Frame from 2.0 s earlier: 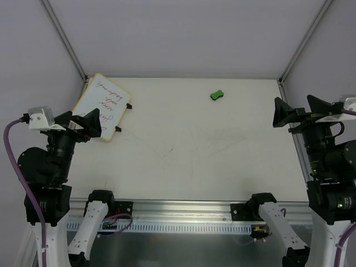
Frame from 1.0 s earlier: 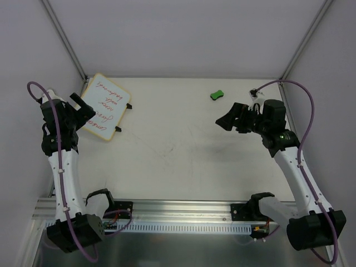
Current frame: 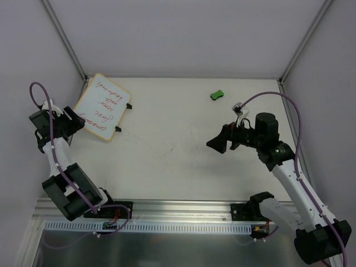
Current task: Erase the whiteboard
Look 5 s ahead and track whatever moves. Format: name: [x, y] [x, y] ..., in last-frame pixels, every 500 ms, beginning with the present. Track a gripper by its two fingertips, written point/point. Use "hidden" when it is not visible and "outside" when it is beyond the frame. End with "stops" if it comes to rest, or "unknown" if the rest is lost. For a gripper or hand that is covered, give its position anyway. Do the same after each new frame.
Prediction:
yellow-framed whiteboard: [102, 107] [102, 107] [102, 107] [102, 106] [101, 105] [95, 95] [108, 86] [132, 91] [144, 101] [146, 106] [147, 109]
robot's left gripper: [72, 126]/[83, 120] [76, 127]/[82, 124] [77, 126]/[82, 122] [82, 122]/[84, 121] [84, 119]/[85, 118] [77, 108]/[78, 108] [86, 94]/[86, 94] [111, 101]/[111, 100] [121, 110]/[121, 110] [123, 116]/[124, 116] [124, 117]/[125, 117]
robot's right gripper: [207, 143]/[218, 136] [206, 146]/[216, 137] [204, 147]/[214, 139] [203, 148]/[212, 140] [202, 145]/[211, 137] [203, 143]/[212, 134] [210, 116]/[227, 112] [217, 96]/[234, 101] [213, 93]/[226, 100] [213, 92]/[223, 99] [215, 92]/[221, 98]

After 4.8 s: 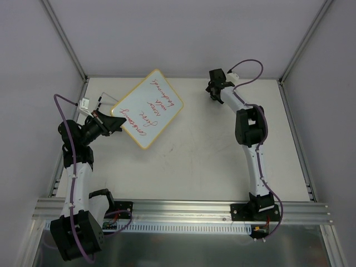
yellow-framed whiteboard: [147, 109] [147, 110] [152, 120] [155, 128] [159, 131] stops
green eraser: hidden [216, 93] [217, 112] [221, 137] [222, 149] [222, 149] [222, 148] [198, 131] [174, 114] [179, 122] [182, 127]
robot's left gripper: [124, 117]/[125, 117] [124, 118]/[125, 118] [129, 126]/[129, 126] [133, 131]/[133, 131] [136, 132]/[137, 132] [137, 132]/[138, 132] [138, 133]/[138, 133] [139, 133]/[139, 133] [140, 134]/[140, 134] stops
robot's right gripper: [213, 92]/[222, 99] [217, 93]/[219, 96] [220, 105]/[222, 108] [219, 140]/[221, 142] [219, 141]/[230, 144] [220, 147]/[229, 149] [220, 147]/[226, 149] [197, 131]/[203, 131] [171, 116]/[176, 115] [176, 118]/[181, 118] [184, 133]/[189, 133]

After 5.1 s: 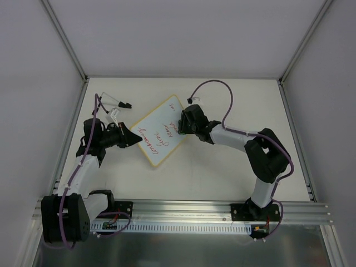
green eraser: [181, 126] [170, 105] [182, 117] [177, 112] [175, 108] [173, 108] [169, 109] [177, 121] [166, 129] [174, 123] [160, 120]
robot's left gripper: [141, 137]/[142, 137] [142, 140]/[143, 140] [142, 141]/[142, 141] [144, 142]/[144, 142] stops
robot's right gripper: [180, 126]/[185, 126] [169, 105]/[174, 105] [185, 121]/[190, 122] [173, 107]/[178, 107] [172, 109]/[177, 109] [172, 108]/[177, 108] [164, 109]/[169, 108] [180, 121]/[184, 121] [159, 131]/[164, 130] [176, 121]/[180, 122] [155, 120]/[159, 120]

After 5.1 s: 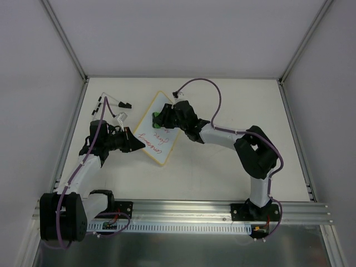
green eraser: [156, 120] [179, 126] [162, 132] [171, 122] [161, 117] [173, 130] [159, 132] [163, 138] [168, 141] [144, 132] [161, 137]
robot's right gripper: [155, 120]/[159, 120] [177, 125]/[181, 126] [160, 132]/[164, 132] [170, 121]/[174, 122] [158, 115]/[163, 115] [173, 130]/[178, 131] [156, 132]/[161, 133] [159, 136]/[163, 137] [166, 139]/[170, 140] [140, 130]/[145, 131] [160, 138]/[164, 139]

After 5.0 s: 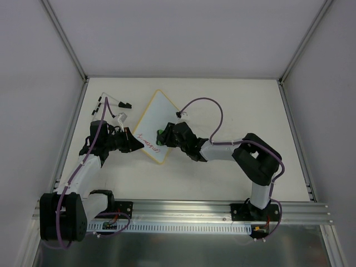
yellow-framed whiteboard: [157, 126] [157, 126] [159, 127] [158, 126] [157, 126] [159, 127] stops
green eraser: [161, 137] [162, 139] [167, 133] [168, 135] [157, 141] [152, 142] [160, 150] [150, 143] [144, 140] [144, 140] [156, 154]
robot's right gripper: [158, 137]/[163, 138] [159, 138]/[164, 139] [165, 132]/[169, 133] [165, 135]/[169, 136] [151, 139]/[155, 139] [143, 136]/[147, 136] [161, 153]/[166, 153] [147, 144]/[152, 142] [143, 142]/[147, 137] [142, 142]/[144, 137] [154, 155]/[157, 151]

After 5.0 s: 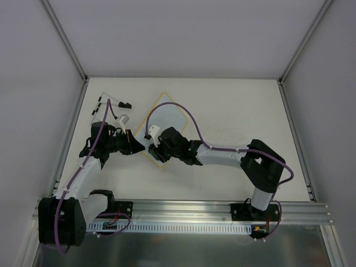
yellow-framed whiteboard: [161, 130] [160, 128] [159, 127] [158, 126] [156, 124] [159, 127] [163, 128] [164, 126] [161, 124] [154, 118] [144, 111]
green eraser: [156, 154] [157, 155] [163, 155] [162, 151] [160, 147] [168, 142] [196, 138] [222, 142] [227, 149] stops
robot's left gripper: [144, 147]/[145, 147] [144, 145]/[144, 146] [144, 145]/[144, 145] [143, 144]/[144, 144] [142, 142]/[142, 142] [143, 144]/[143, 144] [144, 142]/[145, 143] [143, 134]/[144, 134] [141, 131]/[142, 132] [137, 129]/[138, 129] [128, 119]/[128, 119]
robot's right gripper: [154, 155]/[157, 151] [156, 157]/[159, 153] [162, 155]/[166, 153] [160, 150]/[164, 150] [151, 144]/[155, 144] [159, 138]/[162, 138] [192, 132]/[197, 132] [226, 143]/[231, 143] [223, 146]/[233, 148] [220, 138]/[238, 141] [219, 135]/[238, 136]

